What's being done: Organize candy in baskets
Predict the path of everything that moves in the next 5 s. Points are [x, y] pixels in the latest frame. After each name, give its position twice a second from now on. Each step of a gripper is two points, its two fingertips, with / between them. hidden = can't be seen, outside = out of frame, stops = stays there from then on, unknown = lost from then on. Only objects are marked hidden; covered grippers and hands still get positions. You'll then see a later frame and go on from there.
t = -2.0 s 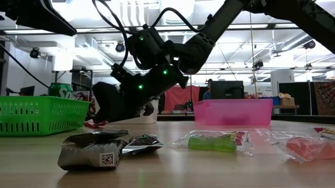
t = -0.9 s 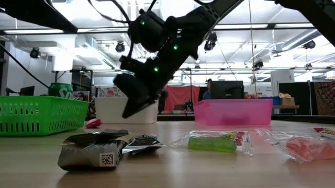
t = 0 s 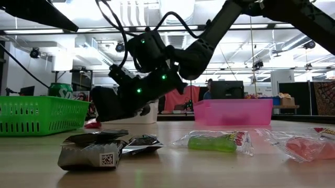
small red candy packet: [93, 124] [92, 123] [92, 123] [92, 123] [92, 123] [97, 124] [117, 124] [137, 125] [150, 125] [150, 125] [151, 121]
robot's left gripper: [77, 28]/[76, 28] [77, 28]/[76, 28] [77, 28]/[76, 28] [77, 28]/[76, 28] [78, 27]/[77, 27] [78, 27]/[77, 27] [78, 26]/[77, 26] [79, 25]/[78, 24] stops
robot's right gripper: [101, 116]/[101, 116] [114, 125]/[114, 125] [105, 102]/[105, 102] [99, 108]/[99, 108] [94, 106]/[94, 106] [99, 118]/[99, 118] [137, 119]/[137, 119] [167, 94]/[168, 94] [154, 94]/[152, 91] [154, 123]/[149, 117] [152, 128]/[151, 127]

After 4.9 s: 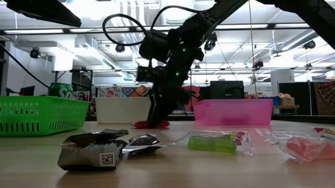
small red candy packet: [151, 124] [154, 106] [156, 89] hidden hidden hidden hidden hidden hidden hidden hidden
black candy packet: [95, 140] [95, 140] [95, 140] [95, 140] [95, 140] [95, 140] [95, 140] [95, 140] [95, 140] [97, 140] [82, 142]
silver candy packet with QR code: [91, 156] [91, 156] [91, 156] [91, 156] [91, 156] [91, 156] [91, 156] [91, 156] [91, 156] [91, 156] [121, 157]
robot's left gripper: [80, 24]/[79, 22] [80, 23]/[79, 22] [80, 23]/[80, 21] [81, 23]/[80, 22] [81, 23]/[81, 21] [75, 17]/[66, 11] outside [89, 60]/[71, 60] [105, 104]/[72, 108] [116, 136]/[80, 145] [93, 146]/[82, 146]
robot's right gripper: [153, 129]/[150, 127] [150, 125]/[149, 125] [153, 95]/[153, 95] [201, 72]/[201, 72] [222, 92]/[223, 91] [206, 75]/[207, 76] [207, 41]/[207, 45] [209, 31]/[208, 37] [209, 32]/[207, 38] [210, 37]/[209, 44] [211, 38]/[209, 44]

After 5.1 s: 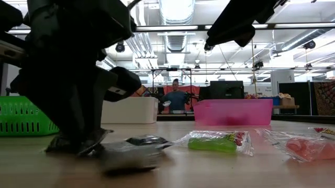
black candy packet: [79, 143] [81, 87] [78, 49] [60, 81] hidden hidden hidden hidden hidden hidden hidden
red candy packet with white seam: hidden hidden hidden hidden hidden hidden hidden hidden hidden [328, 82] [296, 107]
robot's left gripper: [93, 143]/[87, 143] [108, 87]/[107, 87] [78, 52]/[78, 52] [64, 81]/[64, 81] [65, 87]/[62, 90] [102, 48]/[96, 45] [111, 44]/[105, 42] [113, 43]/[108, 43] [114, 42]/[108, 42] [114, 42]/[109, 41] [120, 34]/[115, 33]
robot's right gripper: [210, 37]/[209, 43] [203, 45]/[202, 51] [202, 49]/[202, 55] [198, 48]/[199, 53] [197, 44]/[199, 51] [293, 58]/[295, 68] outside outside outside outside [252, 35]/[252, 35]

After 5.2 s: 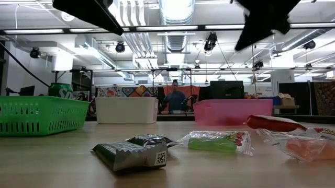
red candy packet with white seam: [275, 124] [275, 124] [274, 124] [273, 124] [237, 92] [212, 73] hidden hidden hidden hidden hidden
robot's left gripper: [122, 32]/[117, 30] [120, 34]/[114, 31] [119, 34]/[114, 32] [120, 34]/[115, 30] [122, 32]/[119, 28] [120, 32]/[118, 27] [117, 32]/[115, 26] [86, 38]/[79, 24] outside outside outside
robot's right gripper: [237, 50]/[237, 50] [256, 86]/[261, 87] [272, 126]/[278, 121] [261, 124]/[263, 123] [240, 101]/[241, 101] [203, 62]/[204, 61] [214, 89]/[216, 87] [206, 84]/[209, 84] [190, 73]/[193, 74] [187, 69]/[189, 70] [187, 68]/[189, 70]

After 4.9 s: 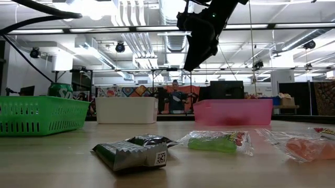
robot's left gripper: outside outside outside [113, 34]/[113, 34] [121, 84]/[121, 84] [120, 98]/[121, 99] [124, 88]/[126, 90] [143, 56]/[142, 52] [147, 9]/outside outside outside
robot's right gripper: [187, 68]/[189, 70] [187, 68]/[190, 69] [194, 49]/[196, 52] [195, 64]/[196, 66] [184, 69]/[187, 69] [184, 66]/[187, 69] [199, 50]/[199, 62] outside outside outside outside

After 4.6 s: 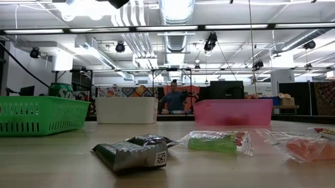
pink candy in clear wrapper: hidden hidden [308, 76] [209, 62] [166, 59] hidden hidden hidden hidden hidden hidden
robot's left gripper: outside outside outside [101, 34]/[93, 28] [82, 53]/[72, 49] [81, 52]/[73, 50] [86, 46]/[78, 41] [112, 44]/[103, 39] [144, 69]/[120, 70] [146, 108]/[120, 110] [152, 113]/[130, 118]
robot's right gripper: outside outside [317, 70]/[317, 70] [207, 63]/[207, 63] [167, 67]/[167, 67] [151, 82]/[151, 82] [148, 69]/[150, 70] [169, 42]/[170, 44] [191, 30]/[191, 33] [205, 13]/[203, 18] [202, 10]/[201, 15]

